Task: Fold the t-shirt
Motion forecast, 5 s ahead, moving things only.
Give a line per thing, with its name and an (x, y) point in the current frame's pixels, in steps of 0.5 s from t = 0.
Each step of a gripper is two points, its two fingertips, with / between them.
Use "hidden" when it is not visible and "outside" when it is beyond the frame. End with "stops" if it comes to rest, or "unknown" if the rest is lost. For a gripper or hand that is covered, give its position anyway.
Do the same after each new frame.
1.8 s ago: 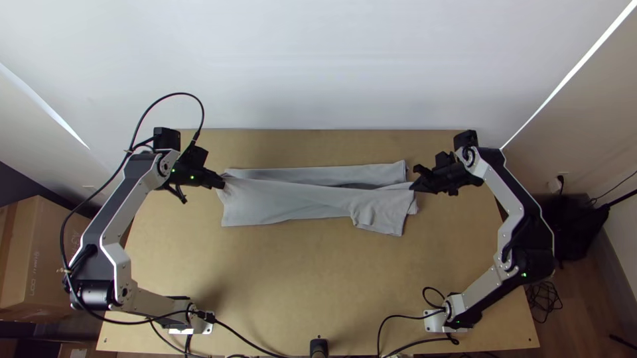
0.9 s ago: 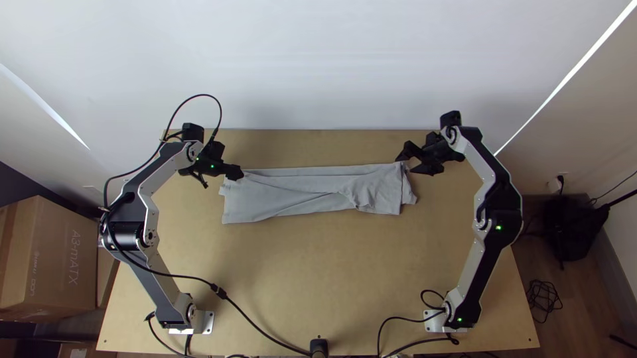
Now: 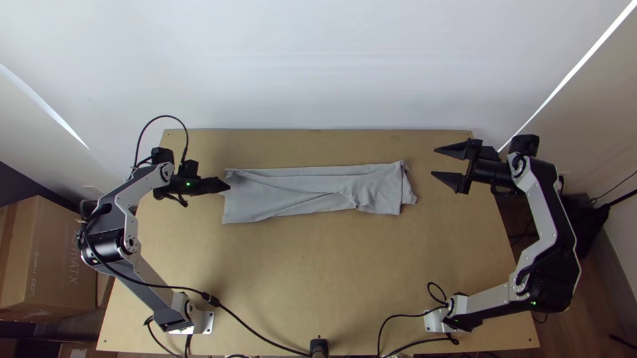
light grey t-shirt: (318, 192) (318, 192) (301, 197) (266, 195) (275, 192) (295, 191) (305, 191) stops
robot's left gripper: (217, 191)/(232, 189) (232, 187)/(251, 187) (217, 201)/(237, 199) (166, 191)/(189, 186) (224, 162)/(248, 164) (277, 167)/(301, 172) (316, 171)/(338, 180) (350, 159)/(373, 171) (260, 98)/(291, 107) (133, 102)/(169, 99) (97, 112)/(134, 102)
robot's right gripper: (432, 147)/(430, 172) (436, 152)/(433, 176) (434, 168)/(431, 190) (428, 179)/(426, 199) (426, 179)/(425, 200) (423, 190)/(422, 210) (426, 195)/(427, 215) (417, 195)/(422, 214) (363, 177)/(380, 187) (326, 163)/(343, 171) (312, 172)/(328, 182)

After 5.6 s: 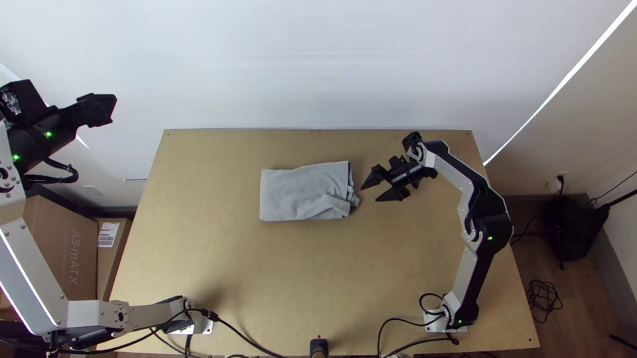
light grey t-shirt: (308, 193) (308, 193) (307, 191) (357, 166) (425, 158) stops
robot's left gripper: (89, 109)/(123, 97) (85, 107)/(119, 94) (74, 108)/(109, 96) (78, 107)/(113, 95) (81, 103)/(115, 92) (85, 101)/(118, 91) (76, 102)/(111, 91) (11, 89)/(59, 78) (19, 138)/(74, 133) (107, 192)/(147, 189) (170, 215)/(198, 215)
robot's right gripper: (358, 189)/(375, 201) (336, 178)/(352, 183) (323, 174)/(339, 179) (380, 154)/(393, 166) (450, 153)/(459, 170) (486, 153)/(502, 171) (524, 119)/(553, 134) outside outside (475, 177)/(517, 171) (436, 209)/(467, 205)

